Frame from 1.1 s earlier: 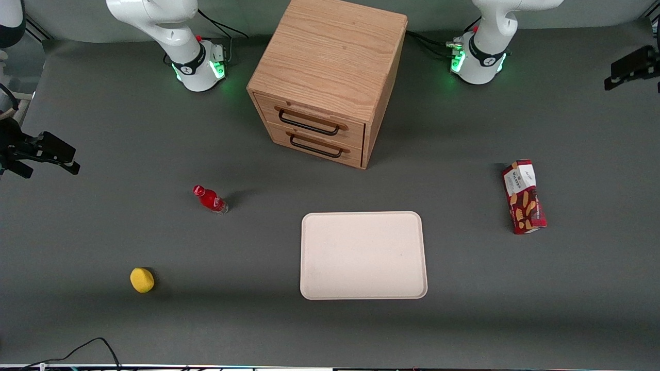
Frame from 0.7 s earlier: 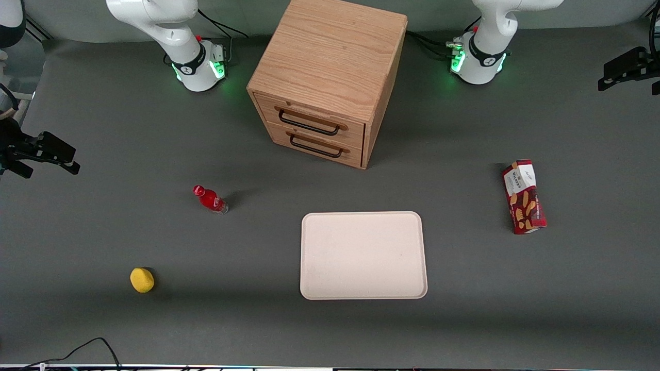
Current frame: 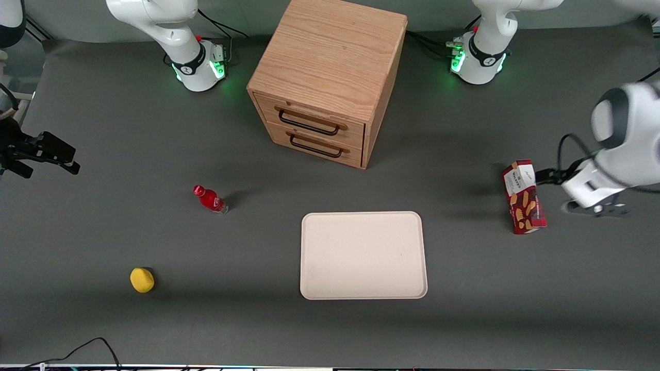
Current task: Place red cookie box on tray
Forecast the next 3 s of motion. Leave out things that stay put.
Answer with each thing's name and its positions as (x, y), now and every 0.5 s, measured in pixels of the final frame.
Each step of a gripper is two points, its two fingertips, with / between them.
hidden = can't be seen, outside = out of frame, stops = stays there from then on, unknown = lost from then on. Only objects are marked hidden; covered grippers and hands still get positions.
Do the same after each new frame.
red cookie box: (524, 197) (526, 196) (533, 193) (570, 166) (459, 209) (433, 234) (422, 254)
right gripper: (537, 174)/(539, 181) (520, 189)/(531, 193) (525, 189)/(536, 192) (565, 161)/(569, 172) (449, 206)/(460, 207) (421, 230)/(435, 231) (408, 248)/(425, 250)

